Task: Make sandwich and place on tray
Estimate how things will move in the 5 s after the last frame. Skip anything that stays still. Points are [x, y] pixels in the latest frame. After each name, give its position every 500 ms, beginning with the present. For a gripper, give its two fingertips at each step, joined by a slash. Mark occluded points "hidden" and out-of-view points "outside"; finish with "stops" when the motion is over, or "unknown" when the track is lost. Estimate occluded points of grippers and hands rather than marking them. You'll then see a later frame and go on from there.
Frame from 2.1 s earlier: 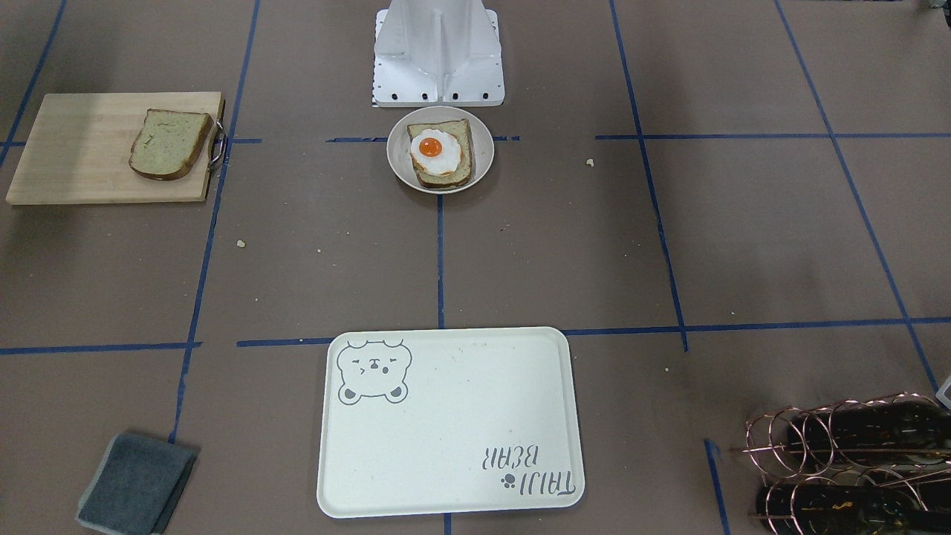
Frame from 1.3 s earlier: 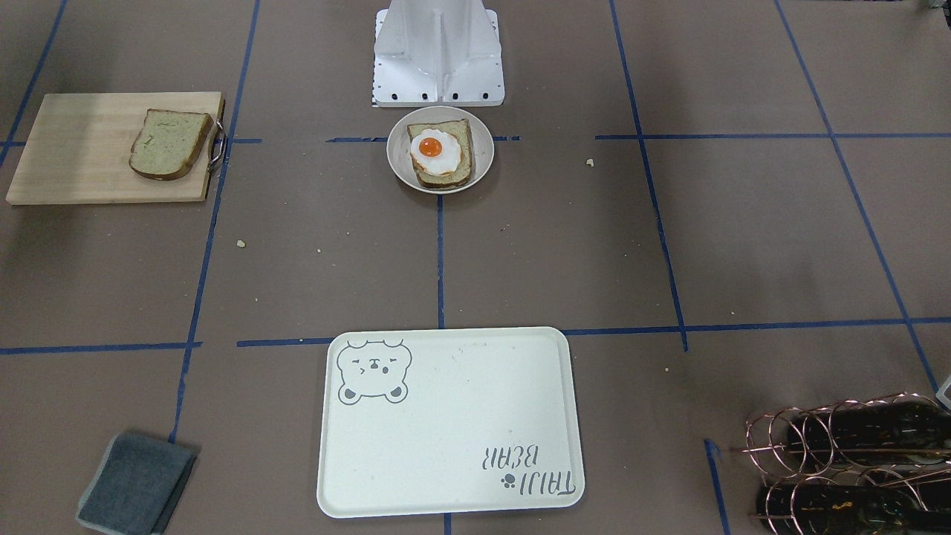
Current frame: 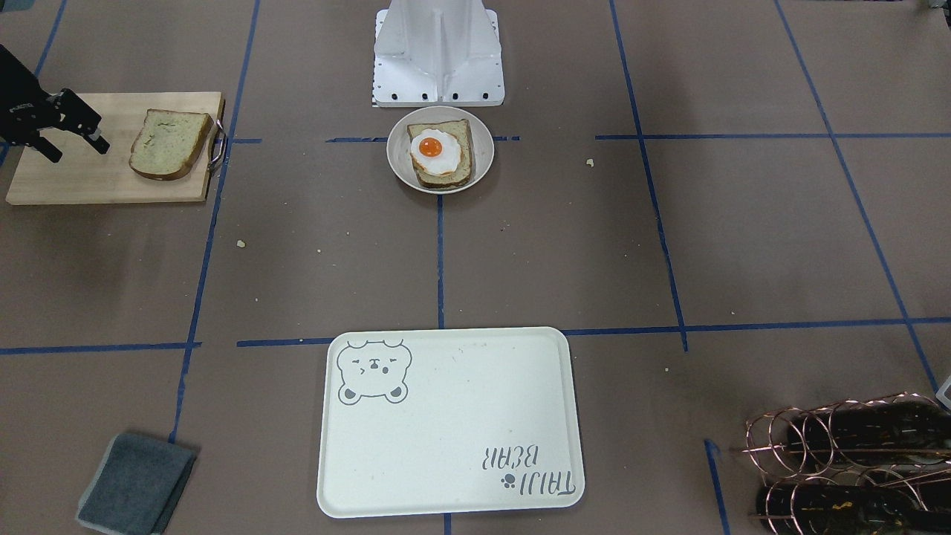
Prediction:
plain bread slice: [169, 143] [170, 143] [171, 143] [173, 143] [179, 141] [193, 122] [209, 109] [277, 117] [370, 127] [424, 126] [445, 125]
robot's right gripper: [105, 152]/[62, 160] [139, 149]/[103, 155] [161, 149]/[129, 154] [154, 151]/[137, 153] [143, 150]/[142, 150] [156, 120]/[155, 121] [178, 103]/[177, 103] [243, 114]/[242, 115] [358, 125]/[357, 126] [420, 127]/[419, 127] [424, 131]/[422, 133]

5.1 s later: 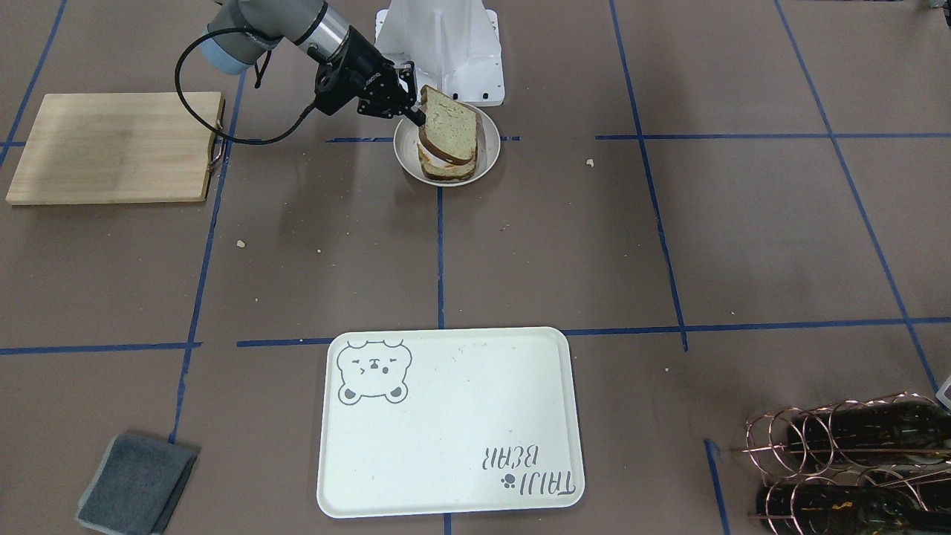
plain bread slice: [447, 125] [447, 129] [446, 133] [446, 135] [446, 135] [446, 135] [446, 135] [446, 135] [446, 135] [445, 135] [442, 162]
round white plate: [447, 144] [447, 144] [447, 144] [447, 144] [447, 144] [447, 144] [447, 144] [447, 144] [447, 144] [446, 144] [446, 169]
toasted bread slice: [447, 147] [447, 147] [447, 147] [447, 147] [447, 147] [447, 147] [447, 147] [447, 147] [447, 147] [446, 147] [446, 172]
robot's left gripper: outside outside outside outside [903, 177]/[841, 136] [730, 164]/[681, 132] [600, 142]/[560, 126] [526, 138]/[503, 133] [509, 149]/[490, 147] [499, 149]/[486, 147] [490, 145]/[488, 144]
robot's right gripper: [424, 132]/[420, 135] [407, 152]/[372, 166] [314, 204]/[262, 209] [162, 226]/[99, 232] outside outside outside outside outside stops

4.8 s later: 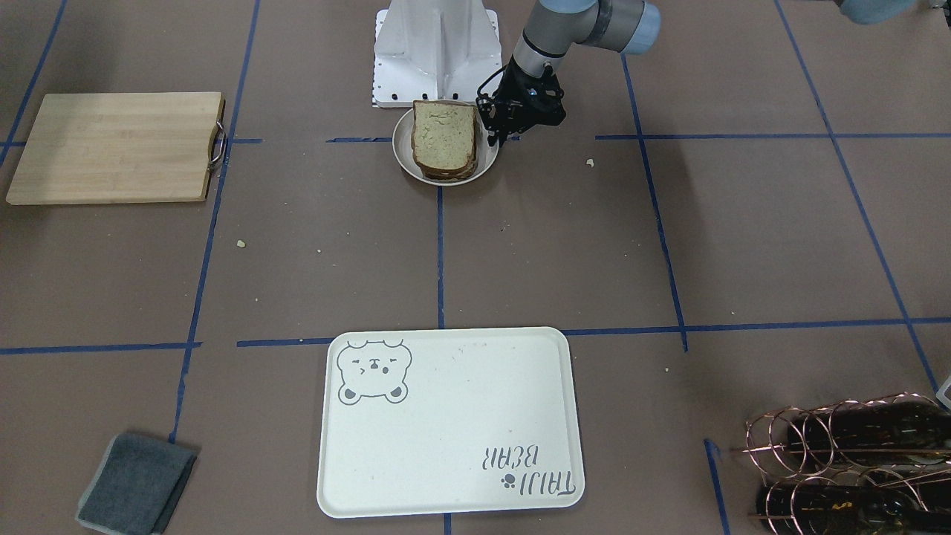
plain bread slice: [444, 135] [439, 195] [434, 254] [428, 314] [428, 392] [438, 419] [449, 431] stops
round white plate: [446, 144] [446, 200] [446, 256] [446, 311] [448, 389] [452, 408] stops
toasted bread slice: [446, 147] [446, 203] [446, 260] [446, 316] [448, 392] [452, 411] stops
robot's left gripper: [494, 147]/[487, 146] [484, 140]/[483, 140] [484, 175]/[482, 174] [508, 291]/[506, 291] [510, 394]/[508, 394] [530, 408]/[504, 405] [604, 359]/[544, 342] [746, 231]/[682, 210] outside/[896, 161] outside outside

